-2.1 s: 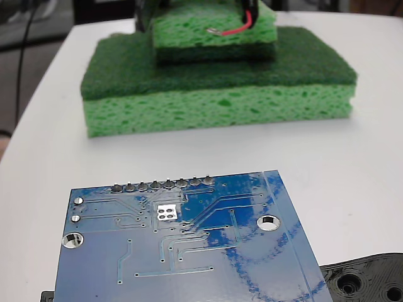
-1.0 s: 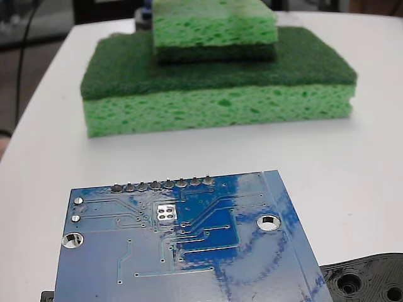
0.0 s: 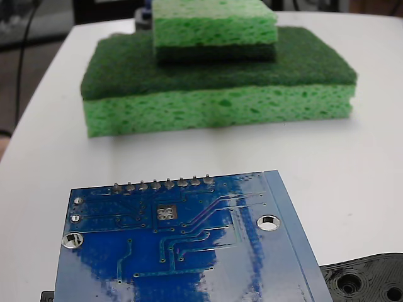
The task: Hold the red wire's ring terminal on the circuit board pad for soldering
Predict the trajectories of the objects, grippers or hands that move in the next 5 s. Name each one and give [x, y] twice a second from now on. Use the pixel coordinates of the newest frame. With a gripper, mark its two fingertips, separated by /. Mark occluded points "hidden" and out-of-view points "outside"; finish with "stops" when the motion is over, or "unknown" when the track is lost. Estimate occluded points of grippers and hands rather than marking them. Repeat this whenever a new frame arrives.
red wire with ring terminal: hidden hidden [206, 52] [215, 100] [217, 133] [216, 150] [210, 158] [204, 172] [199, 185] [198, 190] [199, 189]
black robot gripper: outside outside [52, 86]/[221, 25] [55, 128]/[222, 60] [60, 155]/[220, 84] [57, 172]/[217, 98] [54, 180]/[212, 105] [54, 192]/[207, 117] [54, 204]/[202, 128] [54, 208]/[200, 132] [55, 207]/[201, 131]

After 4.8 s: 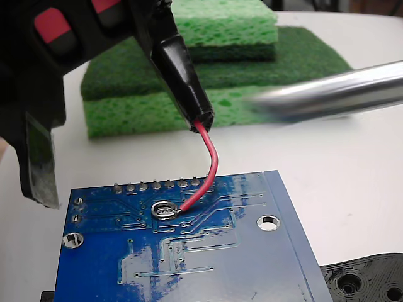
red wire with ring terminal: [198, 189] [200, 188] [201, 188] [202, 187] [203, 188] [224, 138] [241, 58] hidden [245, 6] [233, 7] [231, 28]
metal soldering iron: [330, 95] [281, 167] [283, 178] hidden hidden hidden hidden hidden hidden hidden hidden
black robot gripper: [55, 208]/[200, 131] [56, 207]/[201, 130] [57, 206]/[203, 130] [58, 206]/[203, 130] [58, 207]/[204, 130] [58, 165]/[224, 87] [75, 82]/[253, 24] outside [141, 6]/[265, 1] [145, 13]/[253, 10] [142, 29]/[248, 26]

